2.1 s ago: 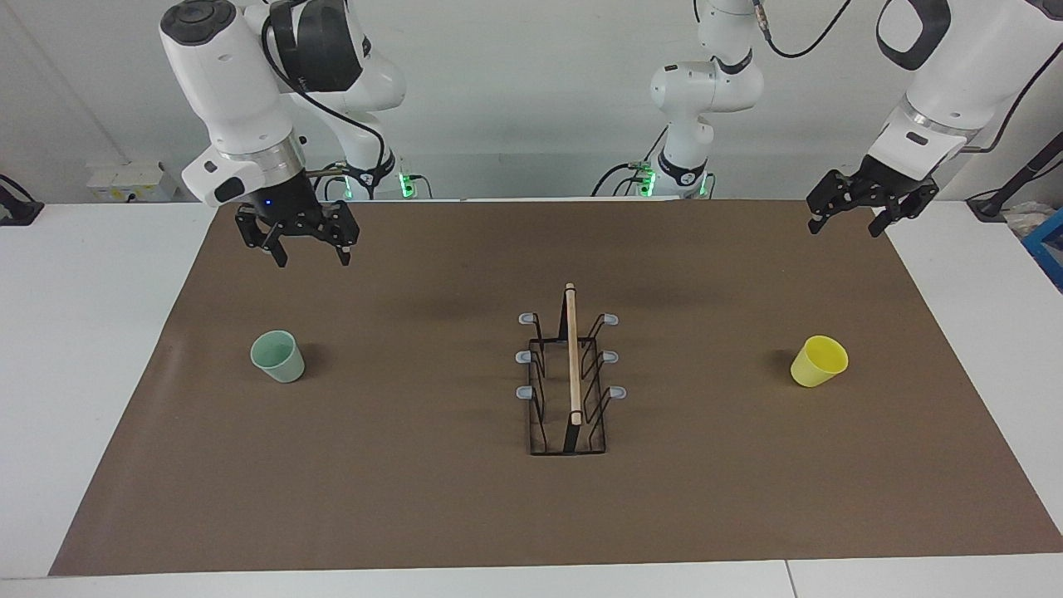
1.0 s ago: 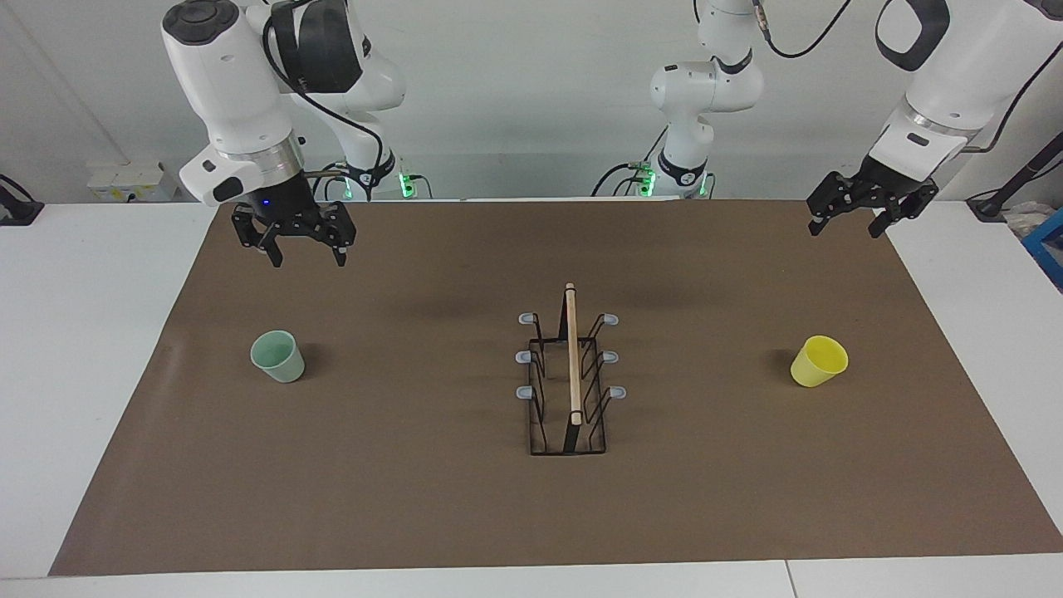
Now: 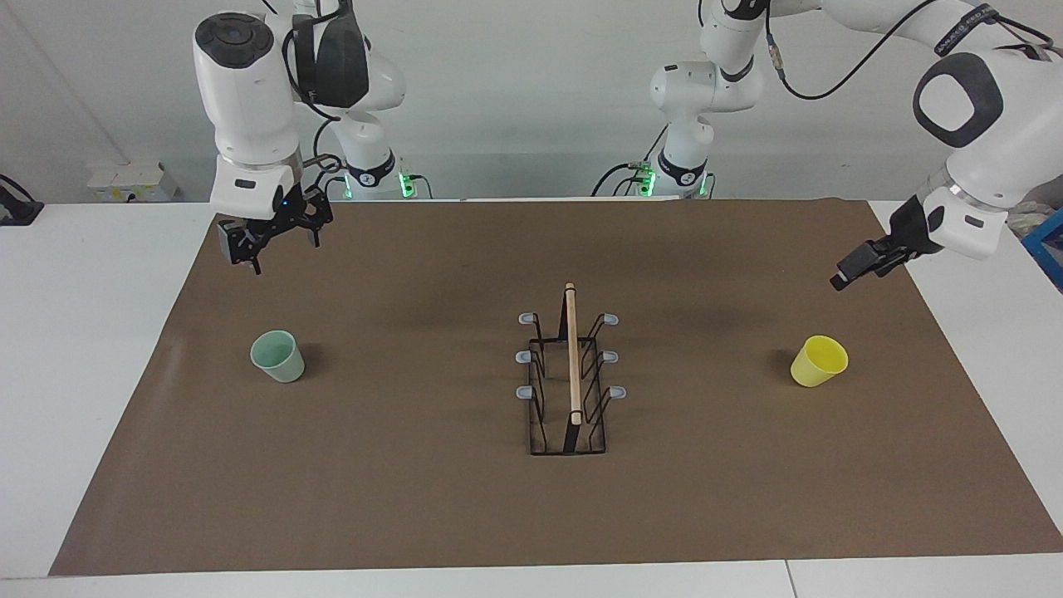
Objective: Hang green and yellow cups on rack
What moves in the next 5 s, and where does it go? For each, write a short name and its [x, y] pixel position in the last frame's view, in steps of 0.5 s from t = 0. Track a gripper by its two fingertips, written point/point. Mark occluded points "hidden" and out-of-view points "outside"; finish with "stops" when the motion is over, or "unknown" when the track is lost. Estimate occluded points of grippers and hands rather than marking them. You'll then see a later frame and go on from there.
yellow cup: [819, 360] [819, 360] [819, 360] [819, 360] [819, 360] [818, 361] [812, 363] [814, 367] [826, 376] [842, 365] [824, 349]
robot's left gripper: [840, 287]/[878, 273] [861, 332]/[870, 297] [885, 390]/[867, 348] [889, 393]/[867, 351] [852, 376]/[827, 337] [841, 382]/[808, 347] [820, 393]/[786, 357] [819, 393]/[794, 367] [836, 405]/[814, 378] [846, 398]/[837, 370] [822, 369]/[827, 343]
robot's right gripper: [257, 270]/[310, 245] [265, 287]/[306, 257] [294, 327]/[318, 292] [318, 361]/[325, 323] [331, 376]/[328, 337] [319, 383]/[312, 345] [310, 378]/[307, 341] [292, 378]/[290, 342] [277, 380]/[277, 344] [274, 380]/[274, 348] [271, 378]/[271, 353]

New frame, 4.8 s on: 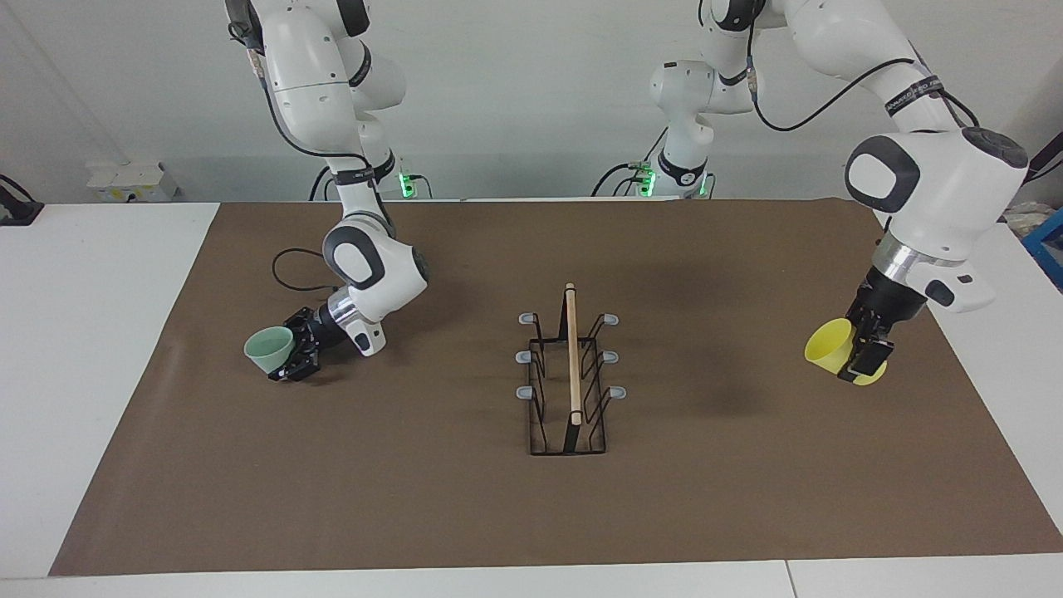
green cup: [272, 350] [283, 334] [329, 309] [365, 294] [423, 268] [447, 264] [449, 254] [413, 233] [401, 228] [456, 242] [496, 259]
yellow cup: [845, 350] [787, 346] [728, 349] [672, 339] [634, 328] [622, 313] [614, 305] [609, 314] [603, 330] stops
robot's left gripper: [845, 377]/[842, 351] [786, 365]/[799, 340] [713, 368]/[737, 350] [651, 354]/[681, 343] [615, 341]/[644, 334] [611, 329]/[640, 319] [601, 322]/[629, 314] [595, 321]/[633, 309] [598, 321]/[639, 309] [639, 332]/[685, 319] [700, 328]/[752, 323]
robot's right gripper: [272, 378]/[271, 353] [277, 367]/[283, 342] [327, 335]/[339, 311] [363, 315]/[381, 292] [414, 291]/[436, 265] [443, 293]/[464, 265] [457, 281]/[473, 251] [413, 253]/[428, 223] [402, 241]/[418, 213] [453, 268]/[468, 238] [511, 273]/[527, 244]

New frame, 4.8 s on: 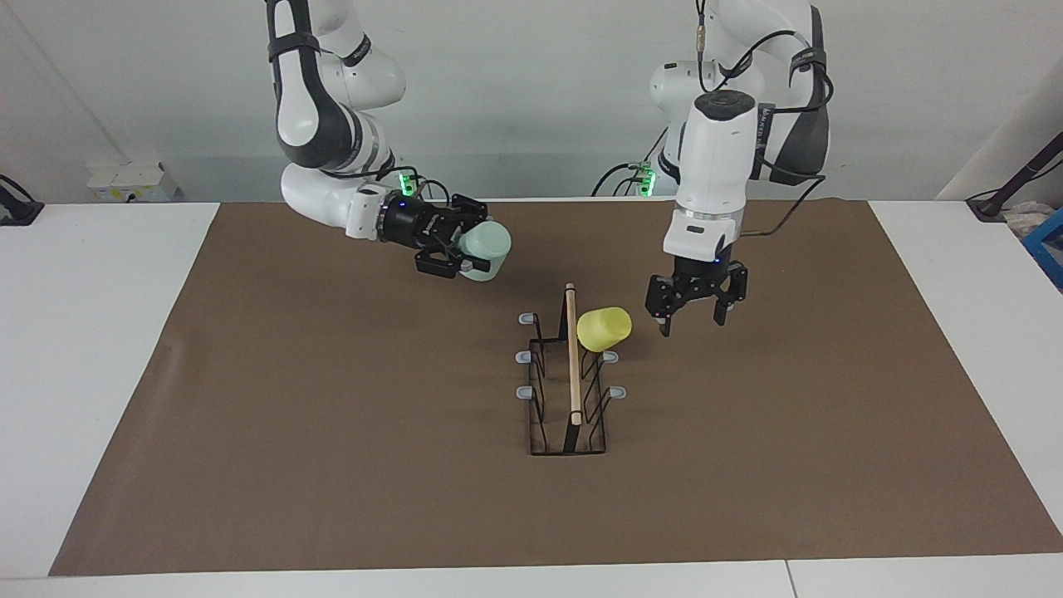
green cup: [483, 249] [508, 270] [533, 290] [530, 316] [534, 317] [536, 319] [530, 329] stops
robot's left gripper: [668, 333]/[718, 323] [733, 322]/[786, 320] [786, 298]/[843, 304] [813, 274]/[872, 281] [816, 258]/[874, 265] [806, 239]/[865, 248] [805, 233]/[862, 240] stops
robot's right gripper: [493, 265]/[508, 235] [517, 287]/[533, 258] [538, 304]/[555, 276] [535, 333]/[552, 305] [548, 329]/[565, 300] [540, 332]/[560, 301] [536, 328]/[562, 289] [522, 297]/[549, 256] [454, 277]/[475, 235] [375, 277]/[388, 232] [328, 281]/[356, 239]

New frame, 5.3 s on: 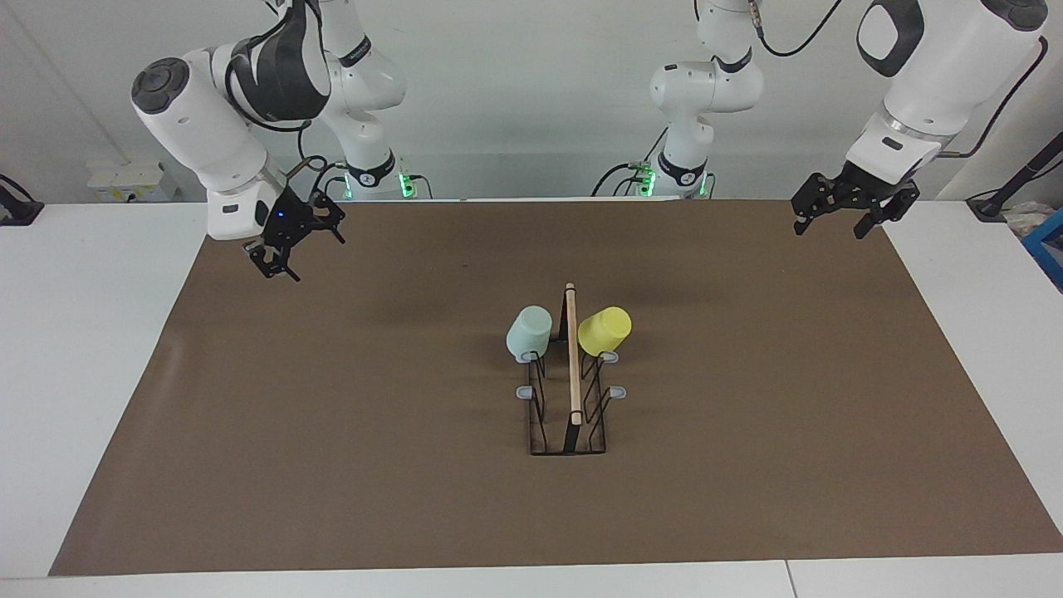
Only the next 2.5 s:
robot's right gripper: [299, 277]/[340, 242] [289, 272]/[336, 246] [269, 273]/[323, 260] [273, 279]/[327, 270] stops

